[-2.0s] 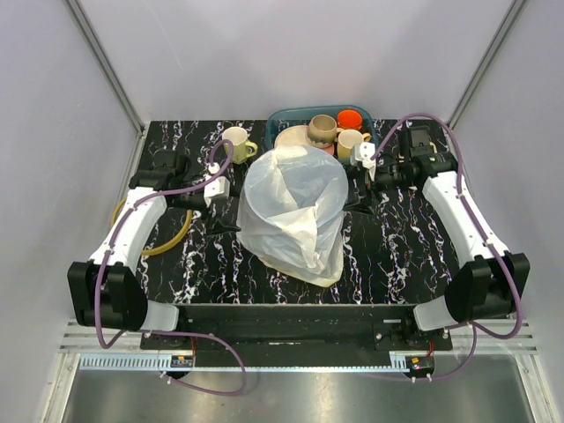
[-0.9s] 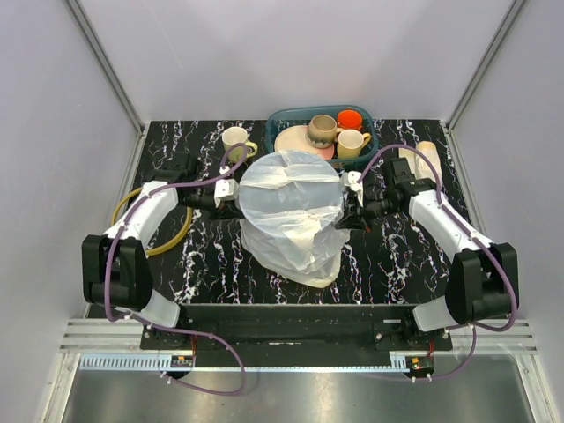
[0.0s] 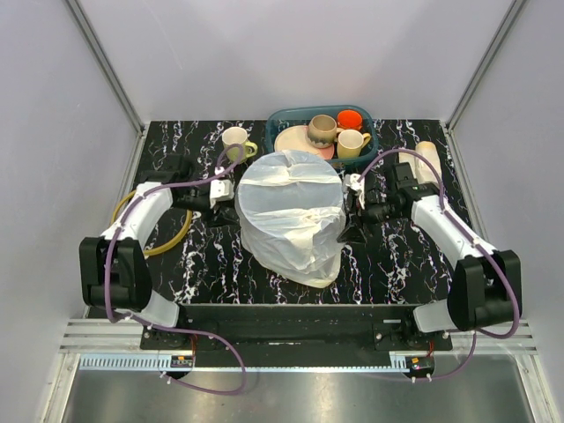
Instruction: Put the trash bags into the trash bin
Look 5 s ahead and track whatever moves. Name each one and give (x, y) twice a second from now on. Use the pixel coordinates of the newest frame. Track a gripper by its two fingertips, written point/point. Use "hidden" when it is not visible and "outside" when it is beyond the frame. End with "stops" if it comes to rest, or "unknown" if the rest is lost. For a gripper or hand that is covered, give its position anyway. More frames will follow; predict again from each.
robot's left gripper: (239, 208)/(239, 222) (238, 196)/(238, 221) (249, 193)/(247, 214) (249, 206)/(249, 206) (250, 210)/(250, 210) (210, 185)/(217, 215) (196, 179)/(216, 202) (192, 178)/(214, 198) (191, 179)/(213, 198) (199, 184)/(217, 199) (216, 212)/(230, 216)
robot's right gripper: (339, 240)/(341, 227) (344, 216)/(349, 187) (337, 211)/(336, 206) (338, 222)/(338, 222) (336, 223)/(336, 222) (366, 211)/(375, 182) (298, 192)/(299, 183) (292, 222)/(292, 222) (295, 238)/(295, 238) (302, 244)/(302, 244) (302, 243)/(302, 243)

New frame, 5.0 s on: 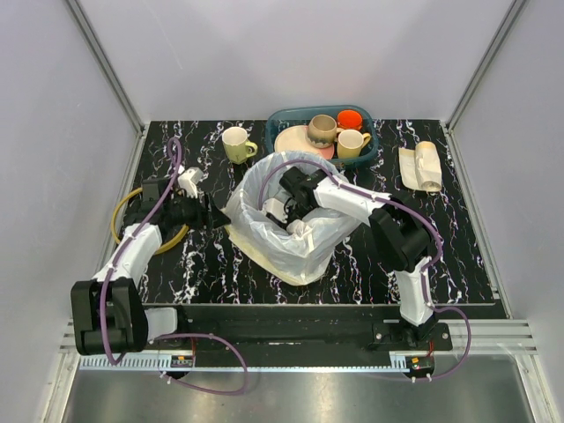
robot's left gripper: (216, 218)/(230, 220) (209, 232)/(220, 229) (220, 194)/(229, 196) (222, 224)/(231, 221) (197, 195)/(209, 192) (198, 175)/(210, 176) (221, 162)/(233, 175) (290, 191)/(295, 208) (288, 219)/(289, 231) (272, 234)/(271, 243) (264, 244)/(264, 252)
robot's right gripper: (302, 244)/(302, 244) (305, 246)/(305, 246) (306, 244)/(306, 244) (308, 243)/(308, 243) (310, 242)/(309, 240) (306, 222)/(306, 218) (301, 171)/(312, 151) (340, 163)/(359, 157) (342, 162)/(361, 163) (339, 163)/(360, 164) (337, 165)/(356, 165)

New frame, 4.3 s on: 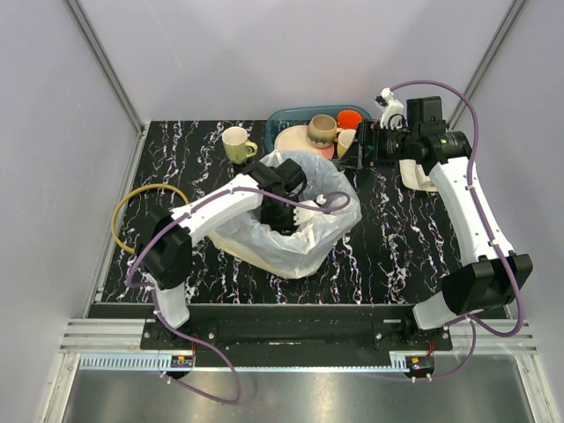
robot's left gripper: (275, 230)/(275, 240) (269, 238)/(269, 246) (261, 247)/(261, 252) (264, 246)/(263, 252) (267, 240)/(266, 249) (273, 225)/(273, 235) (264, 229)/(263, 240) (265, 233)/(263, 251) (270, 221)/(269, 243) (270, 189)/(276, 214) (233, 186)/(246, 204)
robot's right gripper: (339, 163)/(360, 164) (338, 164)/(359, 164) (334, 170)/(349, 170) (317, 171)/(334, 165) (318, 177)/(318, 177) (319, 176)/(319, 176) (318, 177)/(319, 177) (315, 180)/(323, 175) (316, 177)/(316, 177) (318, 175)/(318, 175) (319, 161)/(319, 161)

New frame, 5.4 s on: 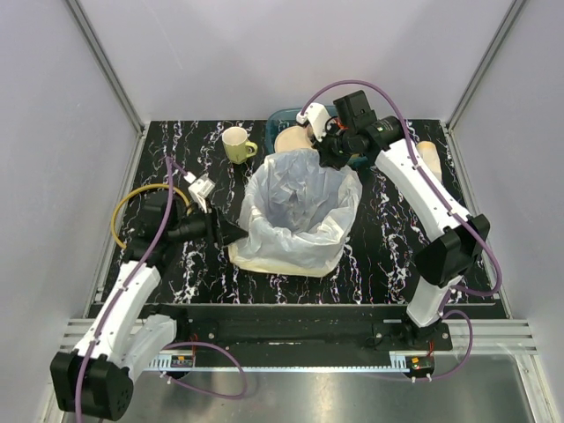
yellow bin rim ring: (152, 219) (152, 219) (152, 219) (152, 219) (152, 219) (151, 219) (146, 163) (180, 77) (293, 151) (306, 165) (312, 167)
robot's left gripper: (239, 227)/(247, 232) (241, 246)/(250, 244) (228, 231)/(238, 229) (199, 200)/(217, 205) (163, 228)/(183, 240) (170, 238)/(181, 247) (172, 239)/(172, 239) (197, 139)/(197, 139) (267, 214)/(267, 214) (267, 209)/(267, 209) (269, 207)/(269, 208)
robot's right gripper: (324, 162)/(324, 162) (324, 162)/(324, 162) (323, 160)/(323, 159) (312, 146)/(332, 119) (322, 158)/(346, 135) (342, 174)/(367, 156) (349, 169)/(375, 155) (359, 157)/(387, 147) (373, 124)/(403, 108) (348, 131)/(364, 119) (353, 132)/(355, 130)

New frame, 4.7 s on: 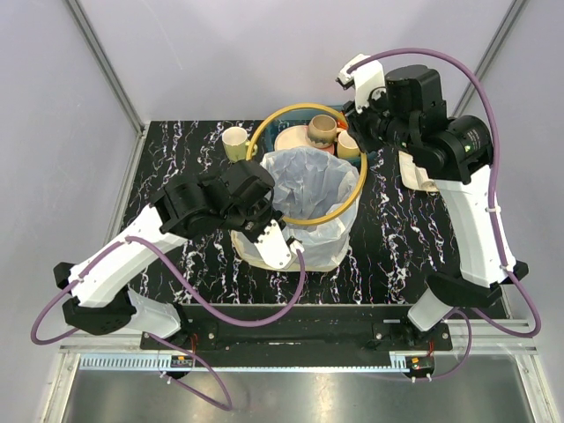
yellow bin rim ring: (307, 164) (315, 169) (313, 177) (308, 186) (306, 195) stops
robot's left gripper: (268, 208)/(268, 208) (273, 203)/(266, 213) (238, 164)/(244, 207) (230, 154)/(248, 185) (234, 157)/(251, 187) (239, 158)/(254, 186) (239, 158)/(254, 185) (240, 159)/(256, 184) (237, 158)/(254, 178) (246, 141)/(261, 149) (274, 165)/(283, 163)
robot's right gripper: (349, 132)/(359, 125) (357, 128)/(357, 128) (356, 131)/(356, 131) (338, 147)/(338, 147) (342, 167)/(342, 167) (346, 153)/(346, 153) (344, 158)/(344, 158) (342, 162)/(343, 161) (333, 163)/(351, 152) (331, 145)/(354, 135) (316, 168)/(330, 168)

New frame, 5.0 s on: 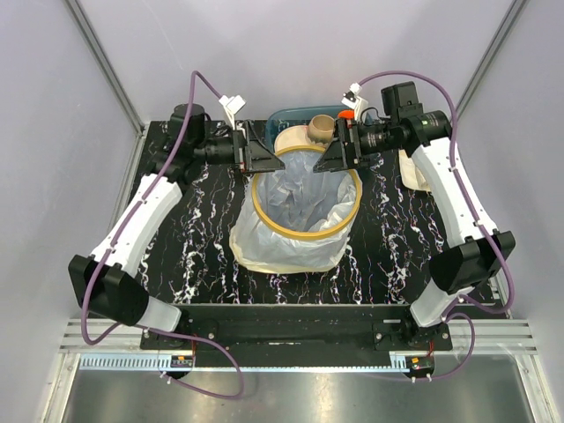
robot's left gripper: (274, 167)/(284, 165) (274, 174)/(283, 170) (264, 155)/(271, 156) (229, 166)/(238, 158) (223, 164)/(233, 157) (230, 184)/(235, 178) (245, 191)/(249, 189) (246, 192)/(249, 189) (246, 192)/(249, 189) (225, 170)/(232, 166) (266, 171)/(272, 174)
robot's right gripper: (315, 169)/(330, 170) (315, 173)/(326, 176) (312, 166)/(324, 168) (278, 185)/(287, 181) (263, 192)/(267, 190) (257, 192)/(261, 190) (254, 194)/(258, 191) (252, 193)/(256, 191) (248, 197)/(256, 193) (259, 179)/(273, 169) (316, 174)/(328, 172)

